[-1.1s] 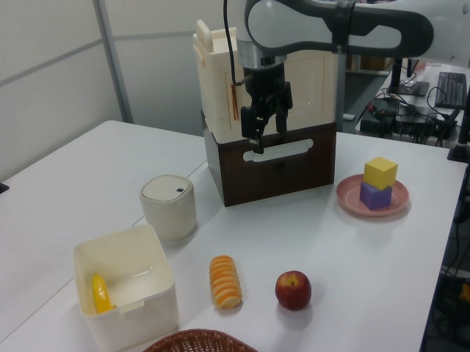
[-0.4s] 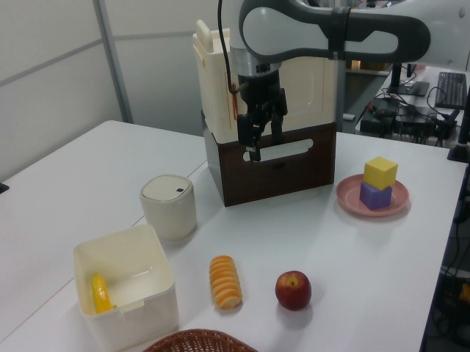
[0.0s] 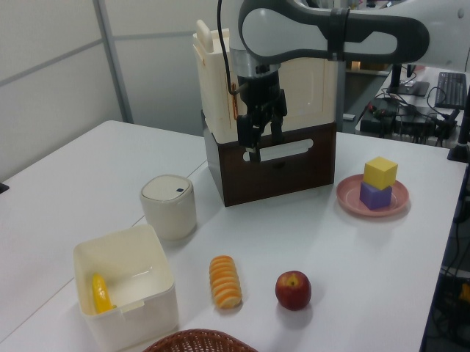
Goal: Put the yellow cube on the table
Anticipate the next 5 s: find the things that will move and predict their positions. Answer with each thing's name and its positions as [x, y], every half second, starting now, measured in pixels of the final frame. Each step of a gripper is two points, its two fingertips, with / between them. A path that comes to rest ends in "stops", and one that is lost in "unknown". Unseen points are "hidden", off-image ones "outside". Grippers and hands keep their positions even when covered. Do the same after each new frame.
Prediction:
yellow cube: [380, 173] [380, 173] [380, 173] [380, 173] [380, 173] [380, 173] [380, 173] [380, 173] [380, 173] [380, 173] [374, 166]
gripper: [277, 141]/[256, 161] [275, 146]/[255, 166] [274, 152]/[253, 172] [274, 153]/[254, 173] [284, 145]/[262, 163] [328, 113]/[310, 128] [359, 123]/[340, 136] [403, 131]/[382, 143] [401, 154]/[381, 166] [398, 165]/[379, 177] [388, 164]/[377, 171]

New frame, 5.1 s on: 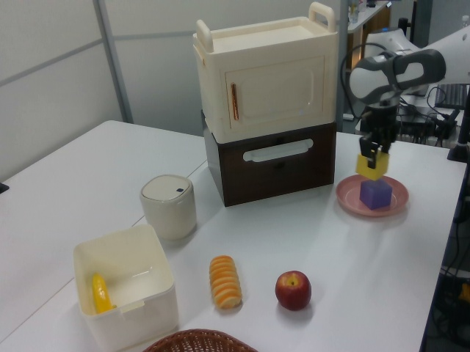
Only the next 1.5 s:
yellow cube: [372, 164] [307, 194] [276, 238] [271, 246]
gripper: [383, 160]/[372, 167] [314, 177]/[303, 187] [276, 188]/[258, 207] [260, 183]/[240, 205]

